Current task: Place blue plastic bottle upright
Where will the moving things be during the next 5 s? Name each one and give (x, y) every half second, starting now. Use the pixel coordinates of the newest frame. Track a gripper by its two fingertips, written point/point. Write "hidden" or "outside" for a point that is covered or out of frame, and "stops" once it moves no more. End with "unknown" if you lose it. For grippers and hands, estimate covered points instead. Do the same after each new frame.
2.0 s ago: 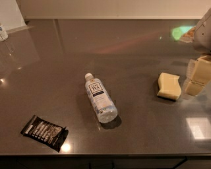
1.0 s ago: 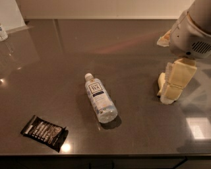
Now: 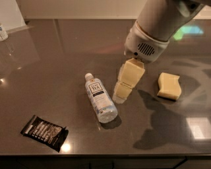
clear plastic bottle with blue label: (101, 99) (101, 99) (101, 99) (101, 99) (101, 99) (101, 99) (101, 99) (101, 99) (101, 99) (105, 96) (105, 89)
robot gripper with yellow fingers: (117, 101)/(125, 53) (103, 97)/(122, 55) (95, 92)/(126, 56) (92, 87)/(131, 57) (89, 84)/(134, 58) (76, 89)/(122, 63) (71, 92)/(118, 68) (75, 94)/(119, 73) (81, 97)/(118, 79) (90, 93)/(109, 83) (90, 86)/(105, 76)

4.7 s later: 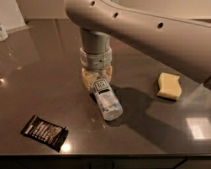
clear plastic bottle with blue label: (106, 95) (104, 85) (103, 76) (101, 67) (100, 58) (98, 50) (95, 43) (96, 41) (103, 46) (105, 49) (107, 52)
robot gripper with yellow fingers: (91, 92)/(108, 83) (89, 83)/(104, 72) (86, 73)/(99, 62) (84, 63)/(95, 52) (82, 52)/(91, 42) (82, 42)/(90, 31) (82, 36)/(90, 24) (86, 35)/(93, 22) (95, 43)/(102, 28) (97, 47)/(104, 32) (99, 51)/(106, 36)

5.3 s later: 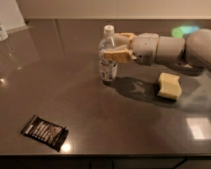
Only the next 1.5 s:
clear plastic bottle with blue label: (108, 55) (109, 57) (111, 58) (112, 58)
robot gripper with yellow fingers: (101, 53)/(107, 38) (101, 55)/(108, 40) (101, 63)/(114, 36) (101, 70)/(120, 31)

